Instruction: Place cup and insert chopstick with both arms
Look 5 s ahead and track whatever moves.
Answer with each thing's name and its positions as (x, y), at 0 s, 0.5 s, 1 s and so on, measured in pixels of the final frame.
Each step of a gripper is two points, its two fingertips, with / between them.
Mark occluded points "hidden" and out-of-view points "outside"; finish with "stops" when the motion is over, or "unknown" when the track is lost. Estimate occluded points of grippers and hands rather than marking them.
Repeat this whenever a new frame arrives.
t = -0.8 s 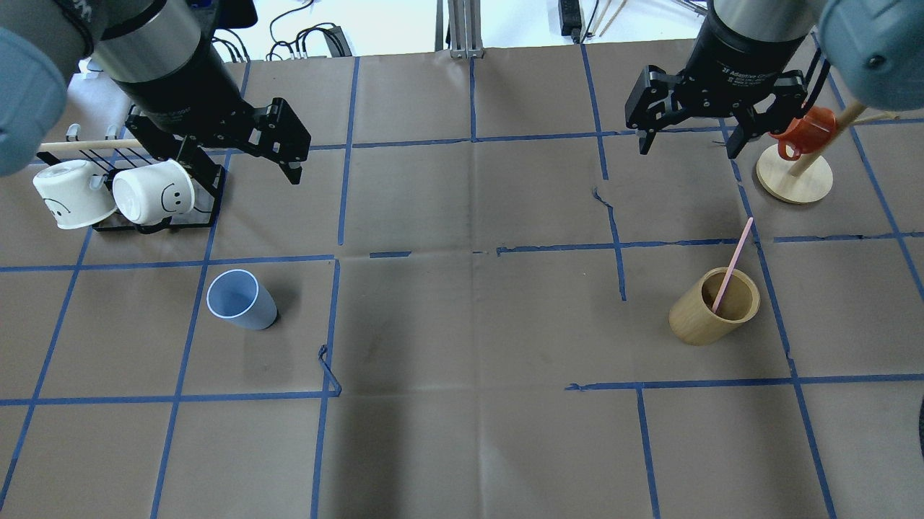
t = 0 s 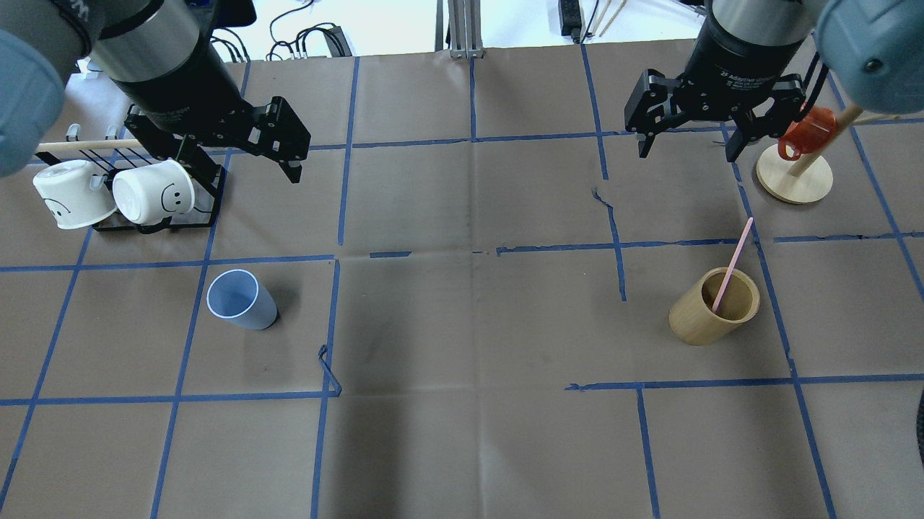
light blue cup: (243, 300) (243, 300) (243, 300) (243, 300) (243, 300) (243, 300) (252, 302) (322, 280) (399, 255) (468, 236) (473, 232)
pink chopstick: (731, 270) (731, 270) (731, 270) (731, 270) (731, 270) (731, 270) (731, 271) (745, 248) (762, 222) (775, 200) (773, 200)
robot's left gripper: (217, 176)/(295, 176) (214, 178)/(291, 178) (206, 195)/(281, 194) (217, 236)/(279, 237) (233, 287)/(289, 289) (253, 304)/(289, 305) (270, 300)/(275, 300) (323, 258)/(327, 258) (440, 222)/(443, 221) (483, 225)/(486, 224) (482, 228)/(502, 223)
robot's right gripper: (644, 152)/(725, 156) (672, 151)/(751, 153) (743, 164)/(819, 163) (720, 204)/(788, 204) (712, 228)/(771, 227) (725, 242)/(752, 241) (743, 232)/(748, 232) (785, 160)/(791, 160) (804, 129)/(810, 128) stops

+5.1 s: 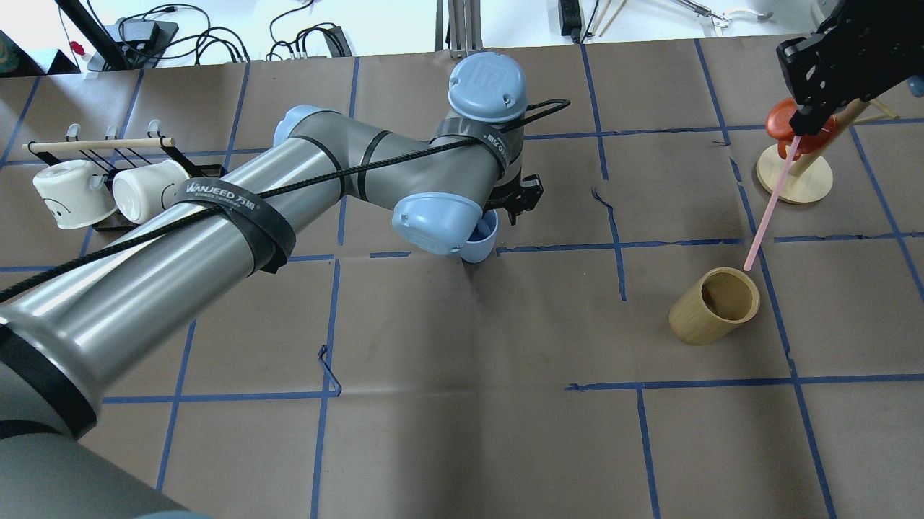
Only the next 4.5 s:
pink chopstick: (772, 200) (770, 199) (662, 175) (536, 149) (476, 154) (474, 180) (474, 192) stops
robot's left gripper: (476, 225)/(504, 218) (402, 196)/(463, 188) (289, 178)/(360, 178) (256, 169)/(332, 168) (248, 177)/(326, 176) (240, 181)/(319, 180) stops
robot's right gripper: (798, 130)/(805, 130) (789, 128)/(795, 128) (683, 110)/(689, 110) (528, 81)/(534, 82) (473, 97)/(478, 97) (474, 131)/(479, 131) (474, 147)/(478, 148) (463, 138)/(505, 143) (526, 109)/(593, 111) (616, 135)/(691, 140)

